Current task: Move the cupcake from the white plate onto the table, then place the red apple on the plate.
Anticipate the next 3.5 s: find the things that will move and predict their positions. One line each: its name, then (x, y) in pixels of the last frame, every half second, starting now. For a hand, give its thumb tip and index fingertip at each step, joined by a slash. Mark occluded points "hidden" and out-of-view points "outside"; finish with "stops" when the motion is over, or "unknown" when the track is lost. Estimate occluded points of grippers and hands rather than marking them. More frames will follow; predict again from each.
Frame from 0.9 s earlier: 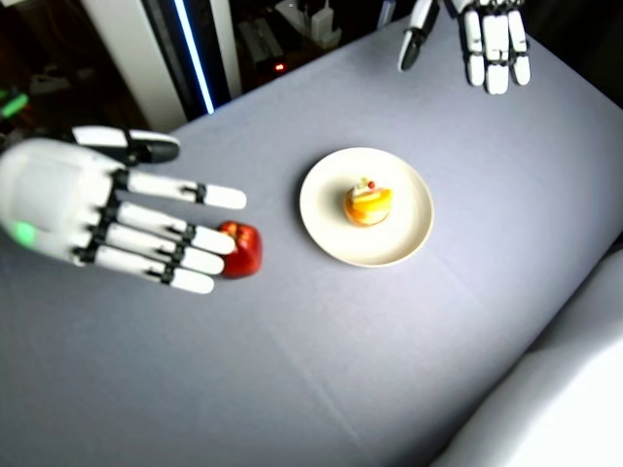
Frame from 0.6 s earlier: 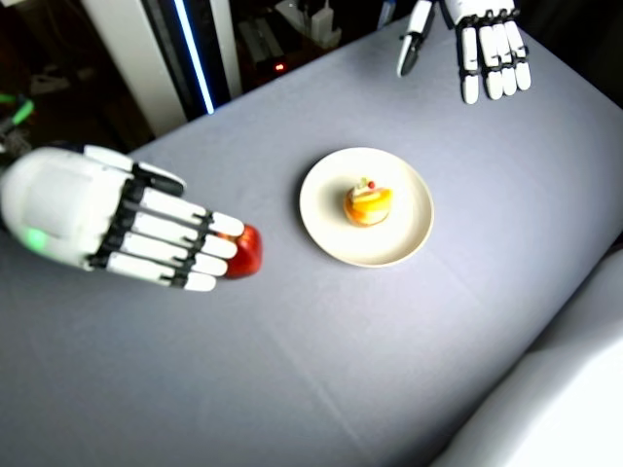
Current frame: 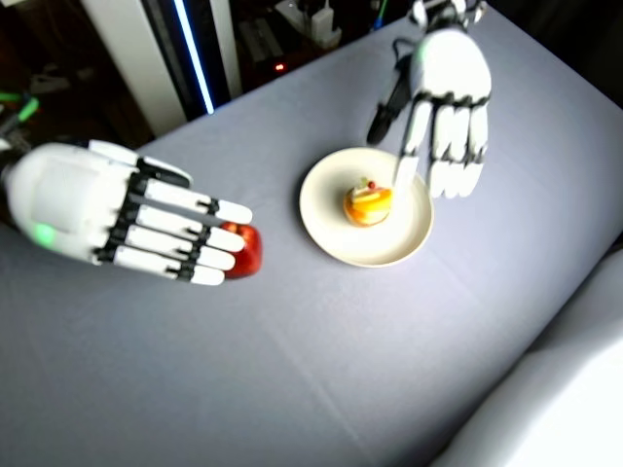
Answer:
orange cupcake: (368, 203) (368, 203) (377, 182) (417, 138) (423, 132) (418, 136) stops
red apple: (237, 249) (237, 249) (237, 249) (237, 249) (237, 249) (237, 249) (258, 234) hidden
left robot hand: (189, 183)/(250, 216) (195, 184)/(256, 215) (196, 189)/(258, 218) (200, 192)/(260, 220) (201, 205)/(271, 229) (201, 220)/(284, 240) (230, 220)/(299, 237) (305, 199)/(357, 204)
right robot hand: (372, 142)/(400, 190) (357, 172)/(377, 226) (364, 173)/(382, 208) (408, 125)/(427, 159) (407, 108)/(439, 144) (392, 103)/(442, 137) (386, 94)/(447, 123) (389, 89)/(452, 108)

